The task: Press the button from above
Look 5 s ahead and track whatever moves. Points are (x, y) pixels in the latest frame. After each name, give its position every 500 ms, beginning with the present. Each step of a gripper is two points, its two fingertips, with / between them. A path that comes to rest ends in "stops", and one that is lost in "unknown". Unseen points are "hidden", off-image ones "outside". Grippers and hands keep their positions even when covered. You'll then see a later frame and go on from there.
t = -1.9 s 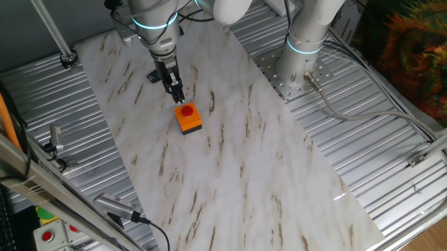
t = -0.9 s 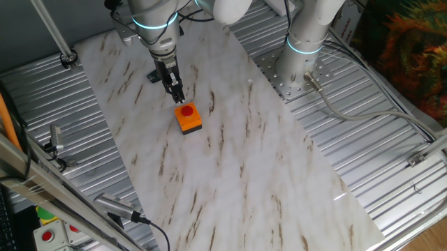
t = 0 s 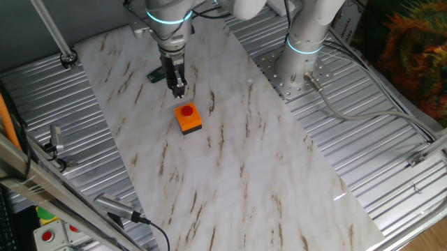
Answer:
gripper: (177, 98)/(171, 85) (174, 93)/(173, 92) (174, 92)/(174, 92) (175, 92)/(175, 92) (175, 95)/(175, 95) (180, 102)/(180, 102) (182, 104)/(182, 104) (182, 106)/(182, 106) (182, 110)/(182, 110) (182, 112)/(182, 112) (183, 113)/(183, 113)

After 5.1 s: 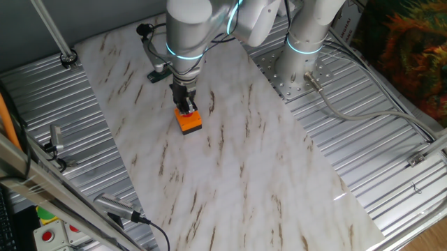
gripper: (182, 114)/(182, 114) (183, 114)/(183, 114) (180, 114)/(180, 114) (183, 109)/(183, 109) (182, 108)/(182, 108) (182, 109)/(182, 109) (183, 110)/(183, 110) (182, 111)/(182, 111) (179, 107)/(179, 107) (169, 93)/(169, 93) (160, 81)/(160, 81)

